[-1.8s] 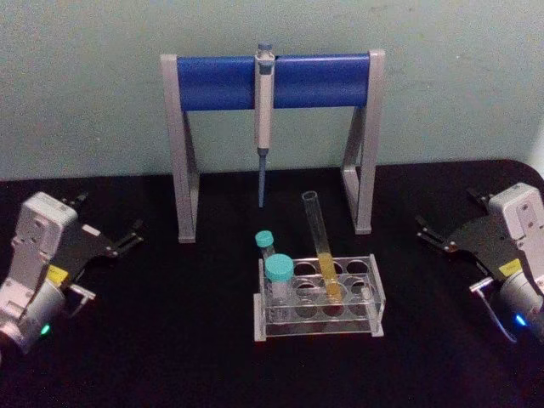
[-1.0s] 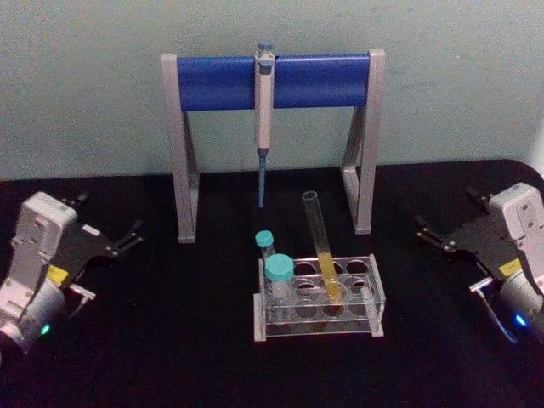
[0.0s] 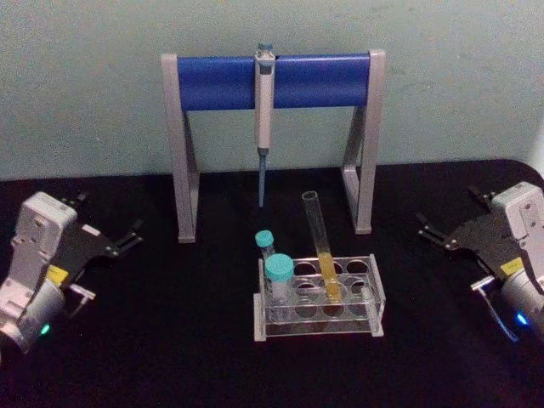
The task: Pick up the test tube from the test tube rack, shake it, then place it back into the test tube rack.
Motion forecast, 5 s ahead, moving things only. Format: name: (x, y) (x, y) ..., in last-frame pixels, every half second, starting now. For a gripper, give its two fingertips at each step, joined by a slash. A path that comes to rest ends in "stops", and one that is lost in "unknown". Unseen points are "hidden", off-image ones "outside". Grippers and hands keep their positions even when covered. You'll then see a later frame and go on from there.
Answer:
robot's right gripper: (424, 215)/(472, 189) (404, 201)/(452, 172) (350, 206)/(391, 169) (313, 223)/(348, 185) (300, 235)/(332, 197) (299, 240)/(331, 203) (300, 238)/(331, 202) (300, 238)/(331, 202) (305, 230)/(324, 208) (312, 224)/(320, 215) (313, 224)/(320, 215)

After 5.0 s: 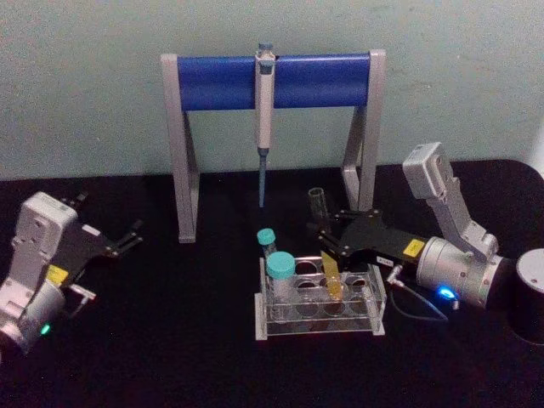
glass test tube with yellow liquid: (326, 244) (327, 236) (353, 198) (378, 160) (363, 164) (364, 185) (399, 182) (377, 161) (348, 182) (382, 183) (379, 176)
robot's right gripper: (313, 224)/(320, 215) (315, 213)/(323, 204) (341, 160)/(350, 152) (372, 137)/(383, 130) (361, 141)/(372, 133) (348, 161)/(357, 153) (390, 159)/(400, 149) (369, 138)/(380, 130) (342, 156)/(351, 148) (379, 171)/(388, 162) (373, 148)/(383, 139)

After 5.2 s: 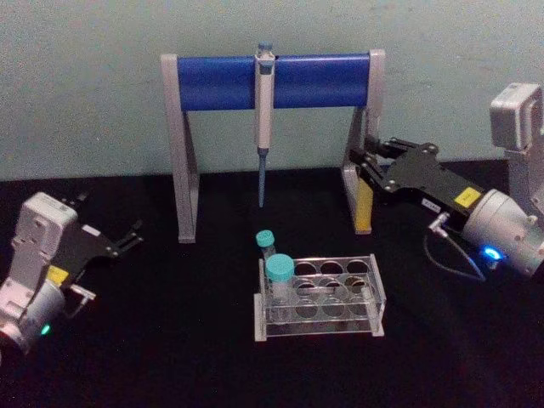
glass test tube with yellow liquid: (367, 171) (348, 187) (383, 196) (380, 176) (348, 178) (347, 194) (343, 203) (338, 211) (335, 215) (333, 220) (330, 226)
robot's right gripper: (355, 147)/(365, 139) (338, 163)/(347, 154) (375, 172)/(384, 162) (372, 150)/(383, 142) (334, 154)/(343, 146) (337, 171)/(346, 161) (332, 180)/(340, 170) (328, 189)/(336, 180) (326, 193)/(334, 184) (323, 198)/(331, 189) (321, 205)/(328, 196)

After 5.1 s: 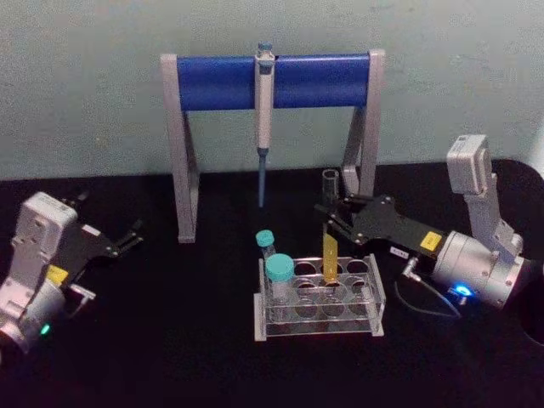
glass test tube with yellow liquid: (330, 227) (327, 233) (327, 237) (327, 242) (327, 245) stops
robot's right gripper: (320, 206)/(327, 197) (317, 212)/(324, 203) (316, 216)/(324, 208) (316, 221)/(323, 213) (315, 225)/(322, 216) (314, 227)/(322, 218) (314, 227)/(322, 218) (315, 227)/(322, 218) (307, 233)/(325, 210) (302, 241)/(332, 204) (303, 241)/(332, 205)

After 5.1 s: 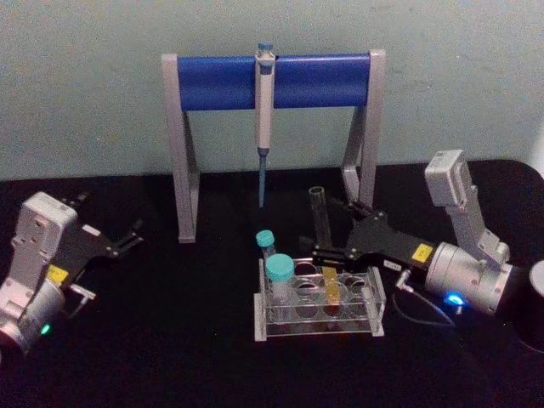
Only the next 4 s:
robot's right gripper: (303, 238)/(334, 201) (351, 165)/(396, 132) (384, 196)/(431, 174) (386, 217)/(431, 198) stops

